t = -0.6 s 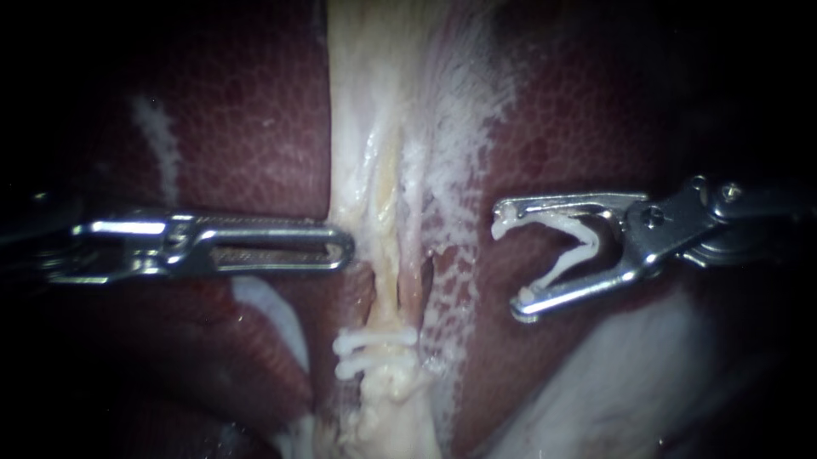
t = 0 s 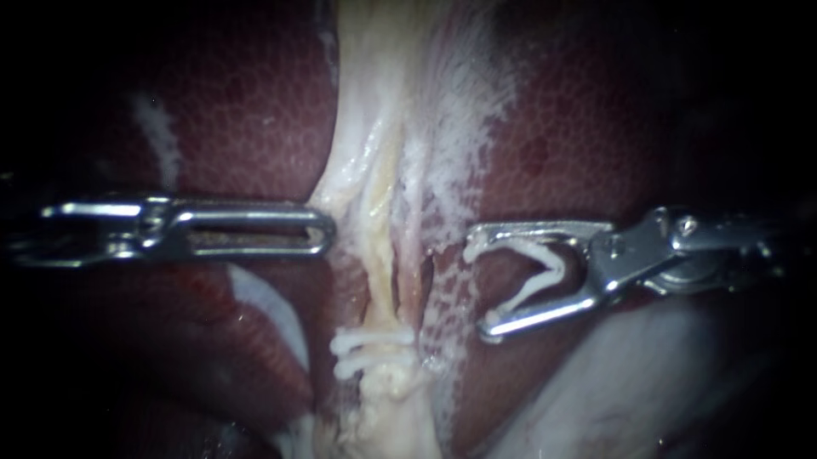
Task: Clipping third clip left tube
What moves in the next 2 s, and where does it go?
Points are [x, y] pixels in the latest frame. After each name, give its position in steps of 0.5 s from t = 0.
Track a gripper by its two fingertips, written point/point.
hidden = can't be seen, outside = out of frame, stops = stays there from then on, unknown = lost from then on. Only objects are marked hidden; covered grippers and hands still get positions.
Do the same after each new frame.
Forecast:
white surgical clip: [520, 278] [431, 312] [394, 331] [373, 350] [353, 330]
pale yellowish duct: [375, 246] [353, 248] [347, 251] stops
left gripper: [332, 226]/[332, 236] [307, 228]/[307, 238] [303, 231]/[303, 241] stops
right gripper: [468, 237]/[484, 334] [386, 272]/[391, 362] [347, 291]/[355, 379] [323, 311]/[340, 398] [301, 292]/[320, 379]

